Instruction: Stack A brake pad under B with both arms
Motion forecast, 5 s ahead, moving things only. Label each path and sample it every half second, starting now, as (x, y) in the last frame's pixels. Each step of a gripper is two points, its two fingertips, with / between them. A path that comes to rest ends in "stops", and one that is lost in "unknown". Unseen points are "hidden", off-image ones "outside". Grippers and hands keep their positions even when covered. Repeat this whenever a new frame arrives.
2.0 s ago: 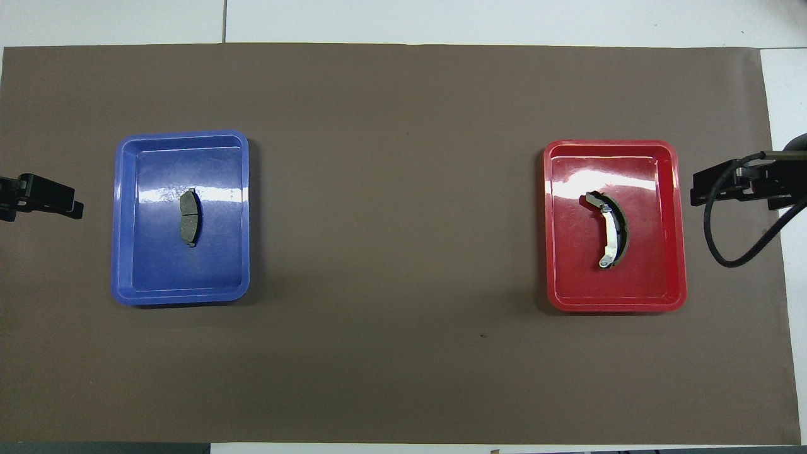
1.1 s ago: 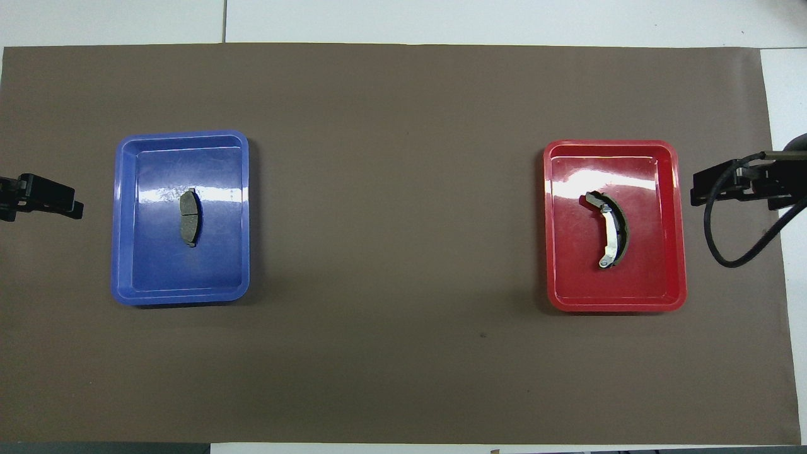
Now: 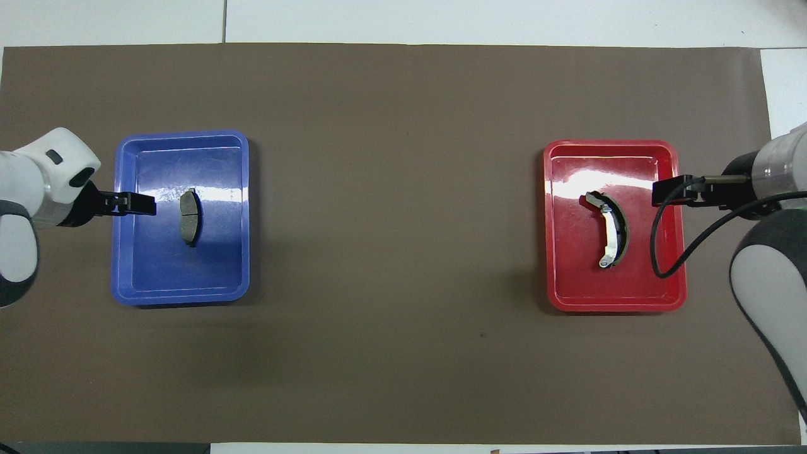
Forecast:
small dark brake pad: (190, 217) (190, 217) (193, 212) (204, 207) hidden (376, 236) stops
curved silver and black brake shoe: (610, 228) (610, 228) (610, 228) (609, 229) (607, 229) (610, 224) (583, 212) (509, 220) (427, 233) (393, 231) (388, 234)
robot's left gripper: (156, 209)/(107, 210) (205, 220)/(175, 219) (192, 216)/(173, 216) (286, 218)/(266, 218) (377, 239)/(359, 237) (383, 222)/(339, 221) (254, 220)/(202, 224) (124, 210)/(66, 220) (46, 213)/outside stops
robot's right gripper: (715, 203)/(653, 200) (658, 213)/(609, 217) (643, 227)/(599, 231) (641, 234)/(597, 238) (631, 235)/(597, 238) (623, 231)/(603, 234) (612, 217)/(589, 217) (516, 233)/(493, 231) (436, 249)/(415, 244) (405, 246)/(384, 240) (402, 248)/(382, 244)

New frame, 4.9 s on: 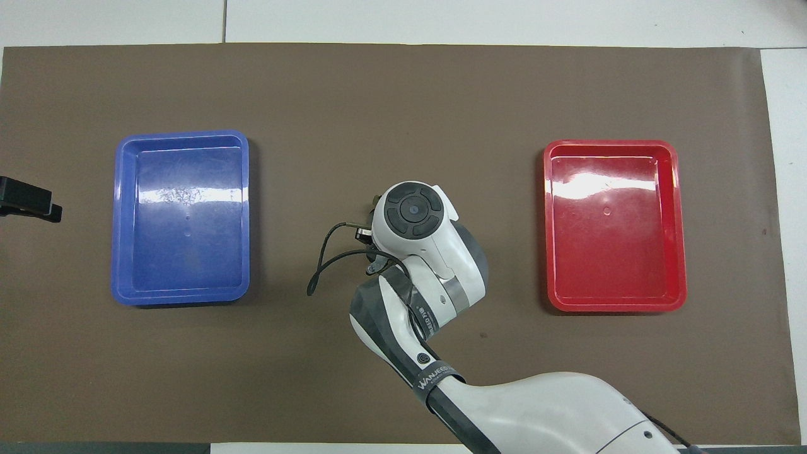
robot's right gripper: (402, 247)/(382, 242) (403, 248)/(383, 245) (399, 247)/(379, 243) (398, 248)/(378, 245) (396, 252)/(376, 248) (399, 252)/(372, 247) (419, 234)/(374, 226) (569, 182)/(514, 177) (664, 205)/(607, 202) (737, 226)/(676, 221) (773, 217)/(705, 212)

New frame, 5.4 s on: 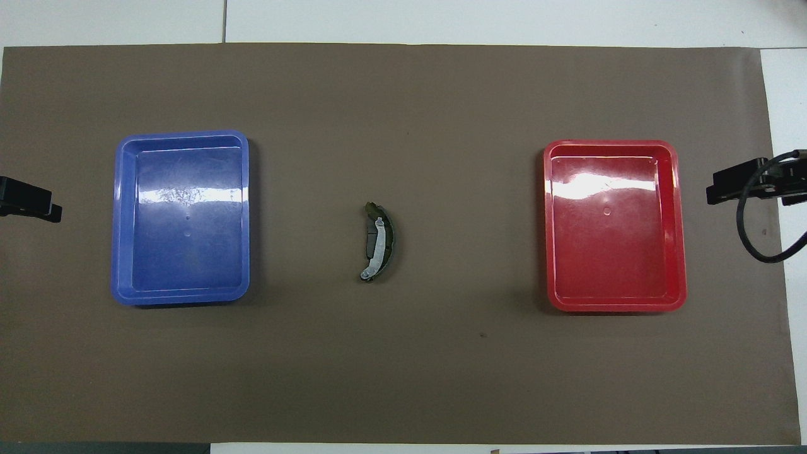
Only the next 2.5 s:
robot's right gripper: (785, 197)/(714, 195) (778, 195)/(707, 197) (760, 201)/(690, 206) (761, 208)/(691, 211) stops

